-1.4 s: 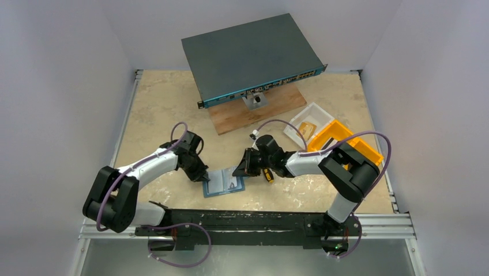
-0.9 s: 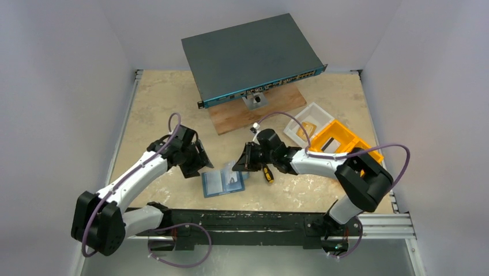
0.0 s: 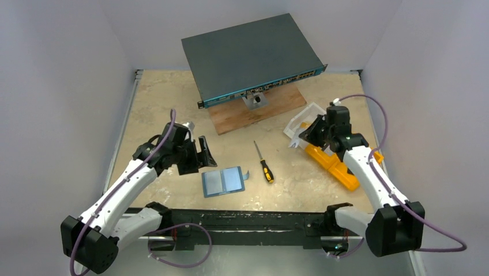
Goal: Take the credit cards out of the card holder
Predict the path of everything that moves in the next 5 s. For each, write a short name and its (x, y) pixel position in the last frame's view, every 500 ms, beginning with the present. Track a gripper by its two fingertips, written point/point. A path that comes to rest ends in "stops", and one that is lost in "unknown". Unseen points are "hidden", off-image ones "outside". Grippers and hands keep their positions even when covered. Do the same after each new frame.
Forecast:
silver-white credit card: (295, 140) (307, 144) (319, 147) (330, 150) stops
robot's left gripper: (199, 170)/(216, 164) (198, 171)/(215, 166) (198, 171)/(215, 166) (194, 171)/(212, 165) (186, 172)/(205, 164) (177, 184)/(194, 171) (179, 182)/(194, 168) (183, 183)/(198, 170) (195, 180)/(203, 174) (200, 181)/(206, 177) (201, 182)/(206, 179)
robot's right gripper: (301, 135)/(301, 136) (335, 133)/(335, 133) (331, 133)/(339, 139) (299, 130)/(310, 135) (240, 168)/(250, 167) (209, 187)/(220, 183) (211, 185)/(222, 180) (214, 183)/(217, 182) stops

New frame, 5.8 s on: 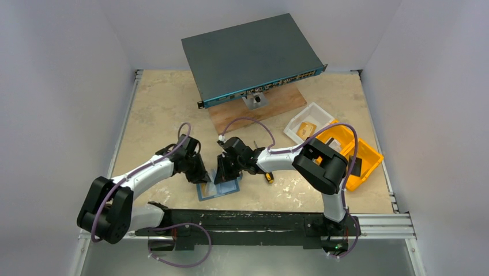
robot's left gripper: (208, 181)/(210, 180) (204, 181)/(204, 181) (211, 177)/(215, 176) (225, 175)/(231, 173) (220, 168)/(228, 165) (194, 180)/(199, 177) (197, 186)/(199, 184) (198, 185)/(199, 185) (202, 184)/(202, 183) stops
robot's right gripper: (215, 183)/(216, 183) (213, 178)/(219, 177) (218, 169)/(225, 168) (229, 170)/(236, 168) (230, 171)/(237, 170) (211, 183)/(217, 181) (209, 185)/(215, 184) (208, 184)/(214, 183) (208, 185)/(214, 184) (212, 182)/(216, 183) (216, 182)/(218, 183)

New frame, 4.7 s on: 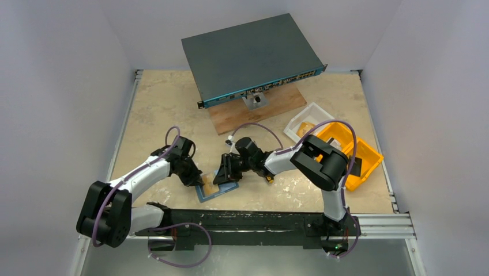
blue card holder: (216, 185) (216, 185) (217, 185) (218, 183) (219, 183) (219, 183) (220, 183) (222, 184) (222, 184) (224, 183) (227, 182)
gold credit card: (209, 185) (210, 185) (211, 185) (212, 183) (212, 183) (212, 184) (215, 184) (220, 183) (225, 180) (228, 179) (231, 177)
robot's left gripper: (202, 183)/(203, 183) (202, 183)/(203, 183) (202, 183)/(203, 183) (201, 184)/(202, 184) (202, 184)/(202, 184) (202, 184)/(202, 184) (202, 184)/(202, 184) (202, 184)/(203, 184) (202, 183)/(202, 183) (203, 174)/(205, 174) (208, 176)/(212, 174)
robot's right gripper: (214, 182)/(217, 183) (215, 183)/(217, 183) (217, 183)/(217, 183) (222, 179)/(223, 180) (218, 177)/(220, 178) (214, 178)/(216, 178) (219, 177)/(219, 177) (226, 175)/(227, 176) (230, 174)/(230, 174) (233, 172)/(234, 172) (234, 168)/(235, 169)

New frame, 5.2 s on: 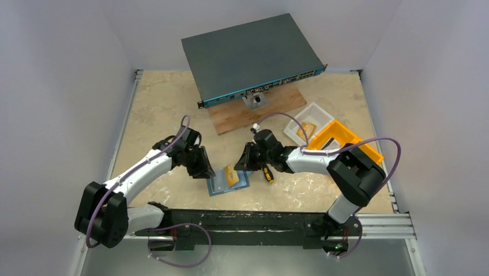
gold credit card: (231, 175) (233, 173) (241, 162) (268, 149) (296, 136) (309, 128) stops
robot's left gripper: (210, 176)/(214, 174) (212, 176)/(216, 174) (213, 177)/(217, 175) (213, 176)/(217, 174) (212, 176)/(216, 175) (212, 177)/(216, 175) (212, 177)/(216, 175) (207, 176)/(213, 174) (196, 175)/(209, 170) (182, 178)/(201, 164) (183, 180)/(201, 165)
robot's right gripper: (235, 167)/(236, 168) (236, 165)/(236, 165) (244, 156)/(245, 156) (292, 129)/(293, 130) (318, 123)/(318, 123) (316, 120)/(316, 120) (315, 111)/(320, 117) (288, 118)/(298, 124) (235, 166)/(248, 165) (212, 181)/(226, 176) (215, 180)/(229, 175)

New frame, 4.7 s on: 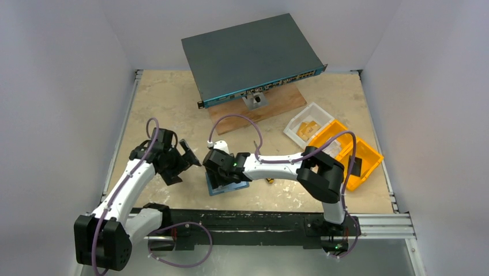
robot's left gripper: (182, 179)/(200, 164) (184, 181)/(202, 167) (185, 182)/(203, 167) (191, 179)/(206, 167) (210, 179)/(211, 178) (211, 182)/(212, 181) (212, 181)/(212, 181) (222, 174)/(222, 174) (230, 178)/(230, 178) (199, 181)/(202, 179) (200, 183)/(202, 182)
robot's right gripper: (215, 182)/(229, 177) (214, 180)/(228, 175) (216, 181)/(225, 178) (222, 179)/(224, 178) (220, 179)/(221, 179) (219, 179)/(221, 179) (221, 178)/(224, 178) (225, 168)/(232, 168) (235, 166)/(242, 166) (222, 177)/(229, 176) (215, 181)/(221, 180)

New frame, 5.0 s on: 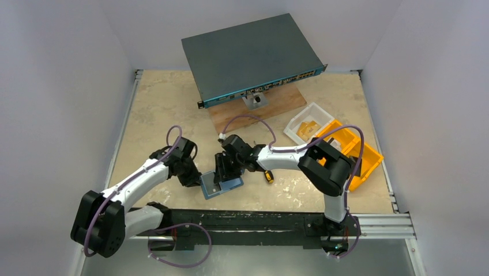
black credit card: (212, 184) (212, 184) (213, 183) (215, 182) (217, 182) (220, 180) (217, 181) (216, 181) (217, 181) (221, 179) (227, 178)
robot's right gripper: (215, 181)/(221, 180) (213, 180)/(220, 179) (212, 181)/(218, 180) (218, 180)/(221, 181) (220, 180)/(220, 180) (226, 177)/(226, 177) (226, 175)/(228, 176) (221, 178)/(223, 179) (222, 178)/(222, 179) (228, 175)/(228, 176) (233, 173)/(234, 173)

